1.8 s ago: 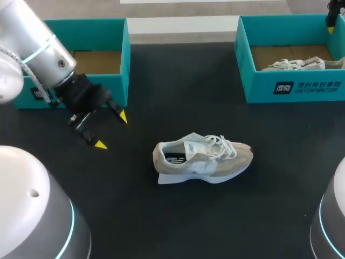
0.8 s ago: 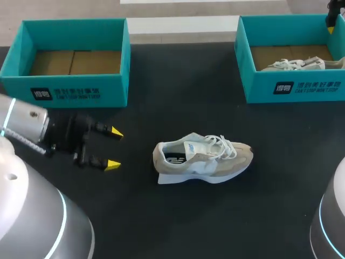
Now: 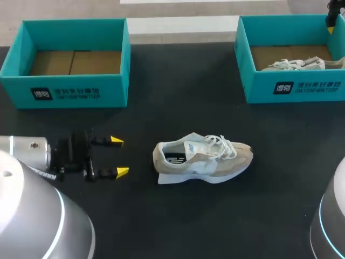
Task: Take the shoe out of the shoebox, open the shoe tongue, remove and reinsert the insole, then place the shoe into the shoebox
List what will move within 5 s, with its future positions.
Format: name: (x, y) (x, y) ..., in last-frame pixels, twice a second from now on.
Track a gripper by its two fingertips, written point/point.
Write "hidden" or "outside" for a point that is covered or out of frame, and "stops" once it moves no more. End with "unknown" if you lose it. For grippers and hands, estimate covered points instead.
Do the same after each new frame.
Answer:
robot's left gripper: (123, 147)/(128, 171) (137, 151)/(139, 176) (157, 154)/(158, 179) (164, 155)/(169, 180) (167, 153)/(172, 178) (170, 156)/(174, 178) stops
robot's right gripper: (331, 34)/outside (331, 34)/outside (331, 34)/outside (331, 34)/outside (331, 34)/outside (331, 34)/outside (331, 34)/outside (313, 38)/(344, 37) (268, 56)/(300, 55) (237, 74)/(270, 73) (237, 74)/(270, 73)

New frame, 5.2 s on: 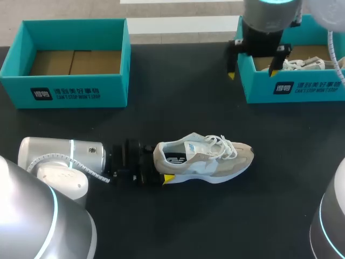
robot's right gripper: (234, 80)/(267, 78) (207, 111)/(240, 110) (194, 132)/(225, 131) (183, 147)/(213, 144) (181, 155)/(210, 150) (188, 158)/(214, 150) (205, 151)/(216, 147) (222, 144)/(223, 144) (238, 144)/(241, 144) (239, 150)/(262, 147) (239, 146)/(265, 143)

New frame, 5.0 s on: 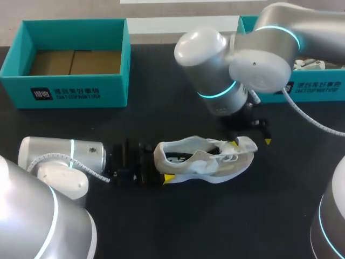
robot's right gripper: (239, 146)/(265, 143) (214, 122)/(243, 113) (190, 124)/(212, 107) (192, 125)/(196, 118) (192, 120)/(192, 120) (189, 138)/(189, 138) (182, 147)/(182, 147) (182, 151)/(182, 151) (189, 156)/(189, 156) (189, 160)/(190, 154) (189, 164)/(189, 161)

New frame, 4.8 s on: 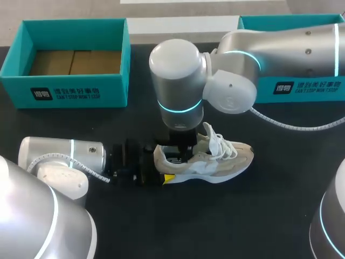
black insole with white logo: (202, 160) (202, 159) (202, 154) (200, 149) (193, 145) (187, 145) (182, 146) stops
robot's right gripper: (189, 163)/(189, 156) (191, 163)/(191, 163) (196, 146)/(196, 146) (196, 138)/(196, 137) (187, 135)/(187, 135) (175, 139)/(175, 139) (171, 142)/(172, 133) (178, 144)/(177, 127) (173, 138)/(173, 126) (174, 140)/(168, 133) (173, 145)/(163, 142)

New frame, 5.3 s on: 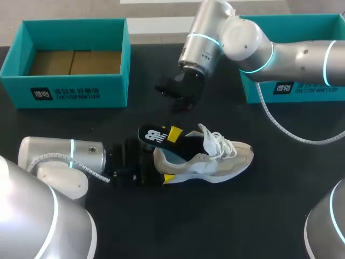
black insole with white logo: (183, 146) (182, 145) (176, 129) (168, 109) (167, 94) (167, 77) (174, 64) (186, 62) (191, 67) (194, 70) (200, 73)
robot's right gripper: (171, 144)/(165, 143) (169, 149)/(164, 149) (163, 147)/(162, 147) (146, 102)/(146, 102) (149, 88)/(149, 88) (151, 59)/(151, 59) (154, 35)/(154, 35) (169, 31)/(169, 31) (174, 39)/(174, 39) (176, 40)/(176, 41) (188, 47)/(188, 47)

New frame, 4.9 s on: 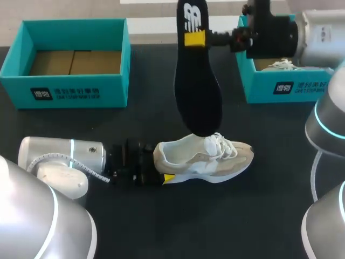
black insole with white logo: (197, 70) (210, 86) (209, 101) (211, 108) stops
robot's left gripper: (170, 156)/(174, 177) (170, 156)/(174, 177) (170, 156)/(174, 177) (170, 156)/(174, 177) (168, 156)/(173, 179) (164, 151)/(169, 173) (167, 149)/(170, 173) (164, 139)/(168, 160) (161, 136)/(165, 159) (167, 136)/(172, 158) (182, 130)/(186, 149)
robot's right gripper: (185, 43)/(185, 43) (196, 60)/(196, 60) (195, 74)/(195, 74) (198, 79)/(198, 79) stops

